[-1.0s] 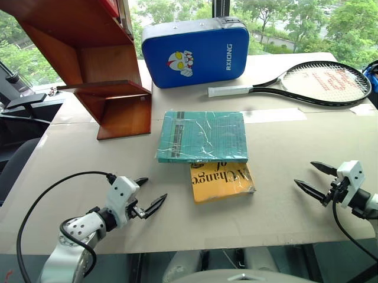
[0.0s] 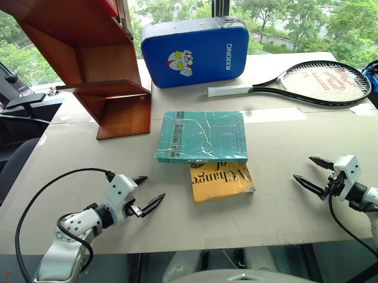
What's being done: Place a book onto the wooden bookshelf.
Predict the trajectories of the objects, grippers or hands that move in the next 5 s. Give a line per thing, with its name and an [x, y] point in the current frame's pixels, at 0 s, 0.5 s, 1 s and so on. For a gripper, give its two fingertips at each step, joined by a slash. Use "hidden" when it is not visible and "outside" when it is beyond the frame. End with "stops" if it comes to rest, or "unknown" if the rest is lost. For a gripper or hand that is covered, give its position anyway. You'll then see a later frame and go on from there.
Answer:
teal book: [203, 136] [199, 136] [194, 136] [192, 137] [185, 140] [178, 143] [182, 143] [191, 141] [193, 139] [205, 103] [163, 40]
left gripper: [148, 177]/[165, 193] [149, 164]/[165, 184] [144, 147]/[161, 173] [138, 146]/[156, 173] [133, 155]/[150, 182] [128, 165]/[144, 190] [133, 172]/[148, 185] [151, 171]/[163, 166] [179, 159]/[185, 152] [200, 129]/[204, 126] [138, 57]/[135, 50]
right gripper: [309, 157]/[293, 175] [279, 123]/[269, 134] [243, 103]/[240, 106] [227, 104]/[225, 108] [223, 117]/[222, 120] [220, 129]/[219, 132] [237, 126]/[235, 139] [269, 124]/[264, 152] [283, 135]/[274, 165] [293, 119]/[286, 150] [293, 83]/[290, 111]

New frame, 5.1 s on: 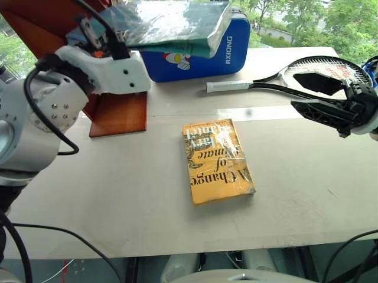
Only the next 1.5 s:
teal book: [152, 27] [86, 58] [86, 71] [89, 70]
left gripper: [122, 40]/[117, 33] [67, 66]/[61, 60] [60, 79]/[51, 67] [43, 79]/[21, 47]
right gripper: [292, 75]/[291, 103] [289, 62]/[276, 83] [287, 65]/[272, 86] [288, 67]/[273, 87]

